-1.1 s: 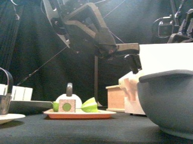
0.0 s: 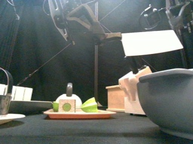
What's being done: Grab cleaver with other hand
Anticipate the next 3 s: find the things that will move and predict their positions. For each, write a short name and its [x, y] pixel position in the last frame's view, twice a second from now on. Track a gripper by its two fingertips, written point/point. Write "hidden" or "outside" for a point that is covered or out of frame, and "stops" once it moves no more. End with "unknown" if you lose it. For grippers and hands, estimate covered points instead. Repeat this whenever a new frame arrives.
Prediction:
cleaver with black handle: [145, 42] [147, 38] [149, 35] [149, 35] [150, 36] [152, 36] [153, 43]
left gripper: [104, 39]/[101, 43] [107, 37]/[104, 41] [108, 35]/[105, 40] [108, 35]/[104, 40] [108, 36]/[105, 41] [109, 37]/[105, 42] [109, 44]/[105, 49]
right gripper: [175, 38]/[192, 35] [162, 30]/[183, 28] [159, 25]/[180, 27] [164, 26]/[178, 28] [170, 28]/[176, 29] [174, 31]/[179, 31] [175, 35]/[179, 35]

